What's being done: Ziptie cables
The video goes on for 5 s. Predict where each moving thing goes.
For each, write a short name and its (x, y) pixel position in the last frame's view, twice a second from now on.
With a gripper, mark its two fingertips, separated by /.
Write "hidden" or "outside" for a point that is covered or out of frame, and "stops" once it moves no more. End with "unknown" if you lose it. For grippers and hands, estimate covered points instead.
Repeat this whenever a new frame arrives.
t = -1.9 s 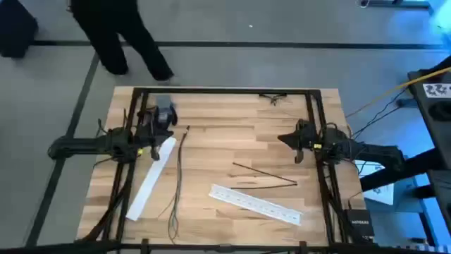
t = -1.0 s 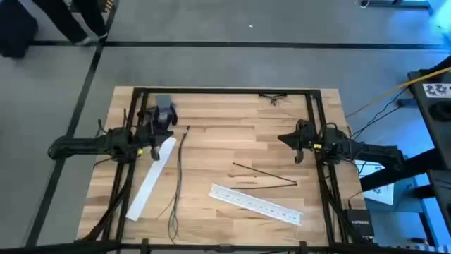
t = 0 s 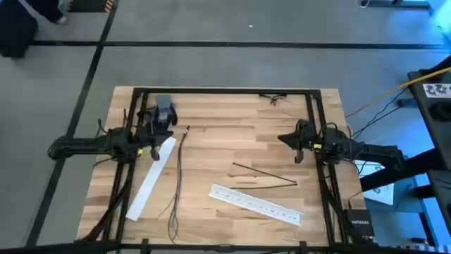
left gripper: (173, 133)/(173, 132) (173, 133)/(173, 132) (173, 133)/(173, 132) (173, 133)/(173, 132) (173, 133)/(173, 132) (173, 133)/(173, 132) (173, 133)/(173, 132) (173, 130)/(173, 128) (181, 128)/(181, 126) (202, 137)/(202, 135) (211, 147)/(211, 145)
right gripper: (278, 136)/(278, 138) (278, 136)/(278, 138) (278, 136)/(278, 138) (278, 136)/(278, 138) (278, 136)/(278, 138) (278, 136)/(278, 138) (278, 136)/(278, 137) (278, 134)/(278, 135) (278, 133)/(278, 134) (277, 136)/(277, 137) (268, 140)/(268, 143)

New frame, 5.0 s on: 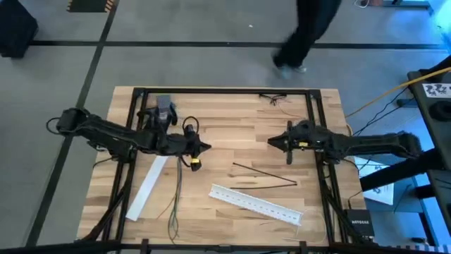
black zip tie: (265, 173) (265, 173) (265, 173) (262, 164) (260, 155) (260, 151) (260, 149) (260, 148) (261, 147) (254, 147) (248, 146)
left gripper: (211, 147)/(211, 145) (210, 155)/(210, 153) (206, 157)/(206, 155) (211, 154)/(211, 153) (215, 152)/(215, 151) (223, 147)/(221, 145) (232, 141)/(228, 138) (230, 141)/(227, 137) (227, 143)/(225, 136) (227, 140)/(225, 134) (227, 138)/(225, 132)
right gripper: (268, 140)/(268, 143) (247, 157)/(248, 164) (240, 162)/(240, 168) (238, 155)/(238, 159) (236, 148)/(236, 149) (236, 142)/(236, 144) (236, 138)/(236, 139) (236, 136)/(236, 138) (237, 135)/(237, 137) (233, 135)/(233, 136) (228, 134)/(228, 136)

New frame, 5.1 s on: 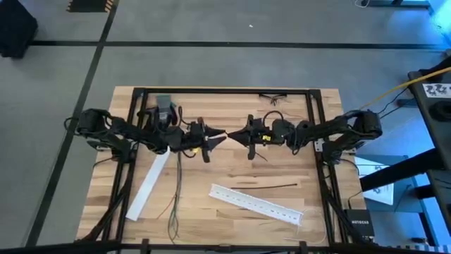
black zip tie: (247, 146) (244, 145) (244, 145) (242, 145) (244, 142) (242, 150) (242, 151) (240, 151) (241, 152) (240, 157) (238, 159)
right gripper: (228, 134)/(228, 135) (227, 133)/(227, 135) (227, 133)/(227, 135) (228, 133)/(228, 135) (242, 129)/(242, 136) (242, 144)/(245, 147) (242, 149)/(245, 151) (242, 155)/(246, 159) (241, 156)/(248, 164) (245, 153)/(255, 174) (243, 159)/(258, 173)

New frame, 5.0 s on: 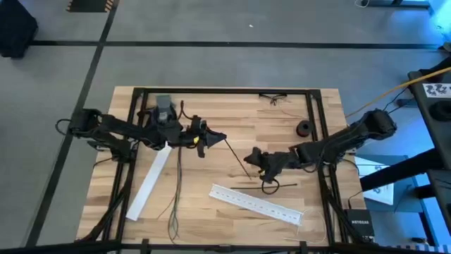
black zip tie: (238, 159) (237, 160) (237, 160) (236, 159) (233, 155) (228, 151) (228, 148) stops
right gripper: (243, 159)/(258, 173) (242, 166)/(252, 174) (239, 170)/(247, 179) (236, 168)/(240, 174) (231, 167)/(231, 168) (227, 161)/(227, 163) (226, 158)/(226, 160) (226, 156)/(226, 158) stops

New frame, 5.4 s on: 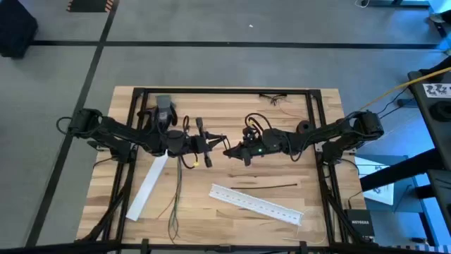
black zip tie: (226, 145) (225, 143) (225, 143) (225, 142) (225, 142) (225, 141) (224, 140) (223, 137) (221, 133) (217, 130) (216, 130)
left gripper: (227, 138)/(227, 136) (227, 138)/(227, 137) (227, 143)/(227, 140) (228, 141)/(228, 139) (228, 140)/(228, 138) (228, 140)/(228, 138) (227, 141)/(227, 139) (224, 142)/(224, 141) (221, 143)/(221, 142) stops
right gripper: (223, 152)/(223, 154) (221, 146)/(221, 148) (221, 149)/(222, 151) (236, 143)/(237, 149) (227, 134)/(228, 140) (221, 132)/(222, 137) (220, 131)/(221, 134) (220, 126)/(221, 128) (222, 119)/(222, 121) (230, 109)/(231, 115) (235, 133)/(235, 143)

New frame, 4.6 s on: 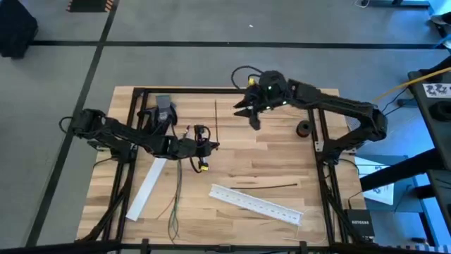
black zip tie: (216, 129) (216, 131) (218, 135) (220, 140) (221, 142) (221, 142) (221, 142) (221, 142) (223, 140) (228, 137) (233, 134)
bundle of thin cables: (177, 188) (177, 188) (177, 188) (177, 188) (177, 188) (177, 188) (178, 188) (175, 191) (173, 193) (172, 197) (171, 200)
left gripper: (220, 145)/(220, 143) (220, 145)/(220, 143) (223, 149)/(223, 147) (220, 151)/(220, 145) (206, 148)/(204, 140) (189, 145)/(185, 140) (185, 144)/(184, 142) (185, 152)/(184, 150) (184, 159)/(184, 156) (181, 163)/(181, 161) (180, 167)/(180, 165)
right gripper: (233, 107)/(233, 114) (236, 140)/(236, 150) (240, 146)/(239, 155) (240, 148)/(239, 156) (240, 148)/(240, 157) (241, 148)/(240, 157) (239, 147)/(239, 156) (230, 145)/(230, 153) (226, 142)/(225, 149) (228, 139)/(228, 142) (230, 135)/(230, 138)

